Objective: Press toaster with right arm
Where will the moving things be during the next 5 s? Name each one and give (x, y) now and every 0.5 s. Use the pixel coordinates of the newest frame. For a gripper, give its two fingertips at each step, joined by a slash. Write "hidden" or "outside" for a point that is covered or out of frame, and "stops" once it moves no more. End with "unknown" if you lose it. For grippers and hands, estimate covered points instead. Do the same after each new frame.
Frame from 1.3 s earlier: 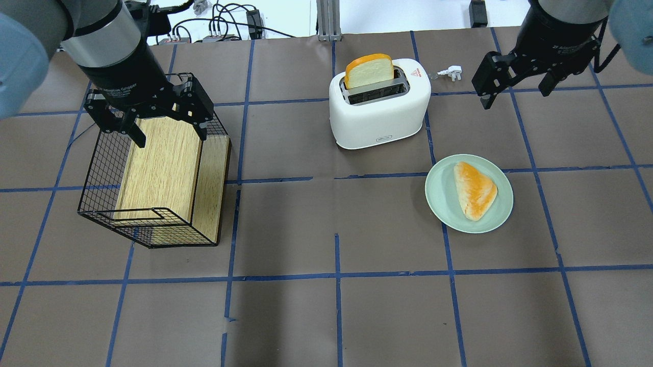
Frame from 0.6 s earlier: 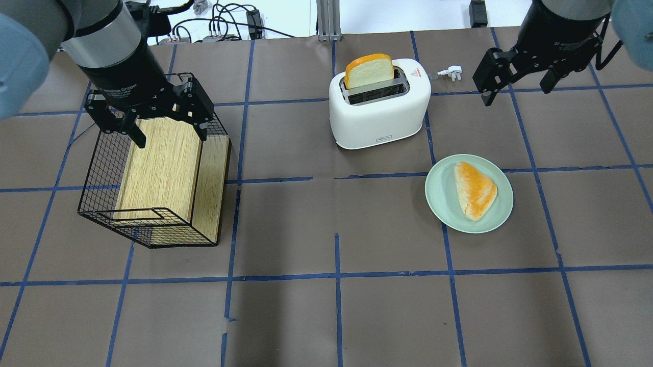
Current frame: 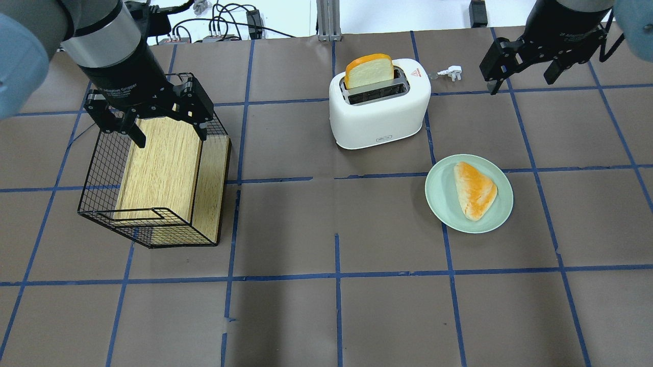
robot's right gripper: (492, 89)/(544, 80) (494, 64)/(518, 63) (481, 37)/(481, 37) (449, 60)/(449, 60) (439, 73)/(439, 73) (433, 75)/(433, 75) (431, 78)/(431, 78) stops

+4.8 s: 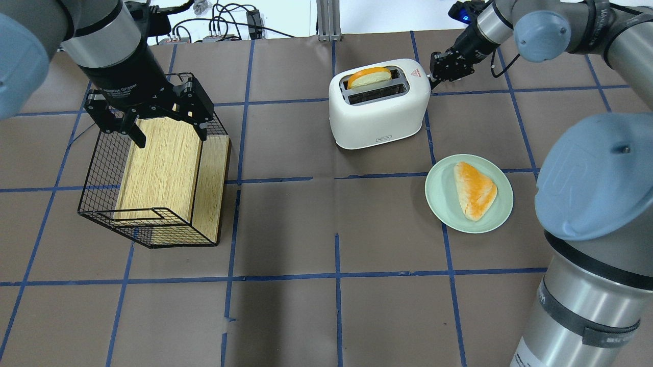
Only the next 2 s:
robot's right gripper: (428, 86)/(428, 86) (437, 66)/(447, 67) (456, 42)/(491, 30) (463, 60)/(507, 47) (476, 102)/(525, 89)

